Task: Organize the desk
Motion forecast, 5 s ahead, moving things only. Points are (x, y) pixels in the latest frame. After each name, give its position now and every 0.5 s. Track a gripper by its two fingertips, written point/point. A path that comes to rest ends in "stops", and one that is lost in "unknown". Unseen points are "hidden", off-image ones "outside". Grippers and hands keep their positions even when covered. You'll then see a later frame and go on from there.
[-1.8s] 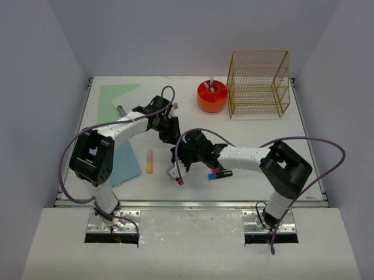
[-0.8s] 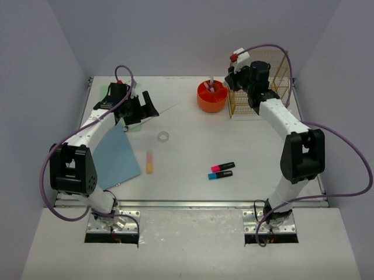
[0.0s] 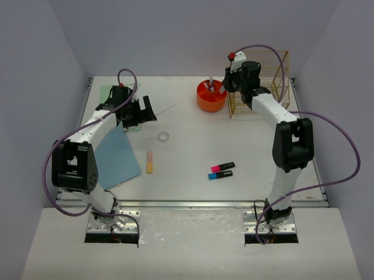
light blue highlighter: (223, 89) (220, 93) hidden (217, 94) (217, 94) (217, 94) hidden (217, 94) stops
orange highlighter: (150, 162) (150, 162) (149, 162) (156, 159) (163, 157) hidden hidden (216, 85) (214, 84) (215, 84) (217, 89)
robot's left gripper: (139, 123)/(156, 120) (135, 133)/(151, 135) (141, 153)/(153, 157) (157, 154)/(160, 154) (166, 148)/(168, 147) (167, 149)/(170, 148) (147, 120)/(161, 113) (142, 115)/(156, 107) (143, 117)/(157, 109) stops
robot's right gripper: (223, 82)/(226, 81) (219, 88)/(228, 85) (213, 72)/(230, 62) (195, 134)/(198, 111) (175, 169)/(165, 156) (161, 162)/(157, 158) (168, 145)/(167, 142) (216, 79)/(218, 77) (213, 78)/(216, 77) (215, 74)/(217, 73) (215, 80)/(218, 79)

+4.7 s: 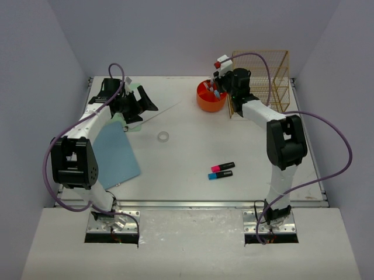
orange highlighter: (216, 85) (219, 92) (221, 97) (221, 97) (221, 97) (221, 97) (221, 97) (221, 97) hidden hidden hidden
black marker with blue cap: (220, 174) (220, 174) (220, 174) (220, 174) (220, 174) (220, 174) (220, 174) (205, 160) hidden hidden hidden
robot's right gripper: (214, 78)/(217, 77) (216, 80)/(219, 78) (211, 82)/(218, 77) (203, 135)/(203, 126) (216, 167)/(215, 154) (210, 177)/(207, 165) (215, 184)/(212, 174) (210, 178)/(209, 174) (192, 99)/(194, 96) (197, 85)/(200, 82) (197, 82)/(200, 80)

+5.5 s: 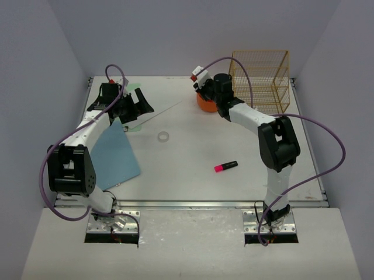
black marker with pink cap: (226, 166) (226, 166) (226, 166) (226, 166) (226, 166) (216, 158) hidden hidden hidden hidden hidden
robot's left gripper: (138, 117)/(153, 111) (138, 117)/(153, 111) (136, 117)/(152, 111) (134, 117)/(150, 111) (133, 119)/(150, 113) (133, 119)/(149, 113) (134, 119)/(150, 113) (135, 120)/(151, 114) (135, 120)/(151, 114) (135, 120)/(151, 114) (133, 122)/(147, 121)
robot's right gripper: (198, 87)/(200, 85) (195, 96)/(202, 86) (201, 112)/(202, 107) (217, 176)/(215, 165) (218, 172)/(217, 163) (207, 160)/(207, 156) (185, 85)/(186, 82) (193, 89)/(195, 86) (196, 91)/(197, 88) (199, 94)/(201, 90) (197, 99)/(205, 83)

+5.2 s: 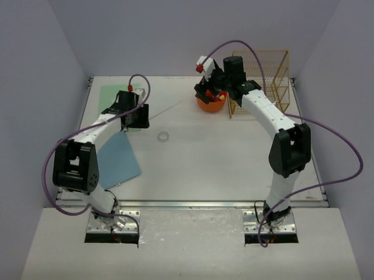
clear tape roll: (163, 136) (163, 136) hidden hidden hidden hidden (180, 132) (184, 146) (187, 158) (186, 163) (182, 141)
robot's left gripper: (140, 124)/(148, 125) (150, 130)/(164, 140) (162, 129)/(170, 139) (162, 137)/(166, 142) (166, 139)/(168, 142) (171, 143)/(171, 143) (182, 133)/(182, 133) (184, 153)/(184, 153) (186, 160)/(186, 160) (188, 160)/(181, 172) (164, 108)/(172, 122)
robot's right gripper: (196, 95)/(206, 79) (208, 110)/(221, 98) (229, 104)/(243, 95) (229, 108)/(242, 100) (228, 109)/(241, 101) (228, 112)/(238, 102) (207, 129)/(210, 114) (196, 146)/(192, 133) (192, 161)/(186, 150) (189, 160)/(188, 159) (187, 150)/(186, 149)

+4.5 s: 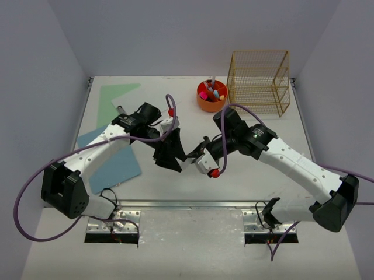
clear tape roll: (186, 163) (182, 141) (181, 129) hidden hidden hidden hidden hidden hidden hidden hidden
robot's left gripper: (188, 161)/(182, 170) (168, 113)/(174, 128) (129, 98)/(150, 99) (129, 107)/(149, 107) (131, 110)/(150, 109) (131, 112)/(150, 112) (131, 113)/(150, 112) (129, 112)/(149, 115) (104, 127)/(124, 125) (107, 122)/(122, 122) (120, 108)/(131, 105)
robot's right gripper: (188, 160)/(188, 159) (188, 154)/(187, 152) (178, 103)/(178, 101) (190, 87)/(191, 86) (203, 86)/(205, 85) (202, 84)/(206, 83) (192, 82)/(205, 79) (211, 77)/(232, 66) (227, 139)/(243, 127) (223, 143)/(238, 131) (222, 143)/(238, 131)

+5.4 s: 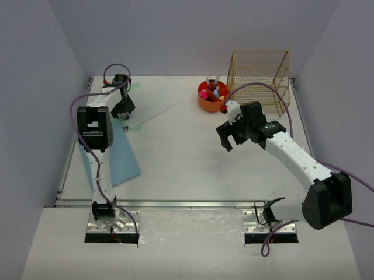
white clipboard: (146, 104) (146, 104) (146, 102) (147, 97) (157, 100) (156, 110) (157, 123) (160, 125) (162, 125) (164, 126) (166, 127)
robot's left gripper: (117, 117)/(127, 113) (121, 115)/(125, 113) (120, 114)/(123, 112) (109, 92)/(113, 91) (126, 86)/(130, 88) (135, 83)/(138, 86) (151, 106)/(152, 108) (162, 113)/(162, 115) (166, 113)/(165, 115) (166, 113)/(165, 115) (164, 109)/(164, 123)
robot's right gripper: (222, 144)/(238, 132) (223, 144)/(238, 132) (222, 138)/(238, 126) (220, 130)/(236, 118) (217, 105)/(234, 90) (221, 78)/(238, 64) (193, 93)/(205, 73) (171, 114)/(179, 94) (166, 117)/(173, 99) (166, 116)/(168, 111) (174, 113)/(174, 113)

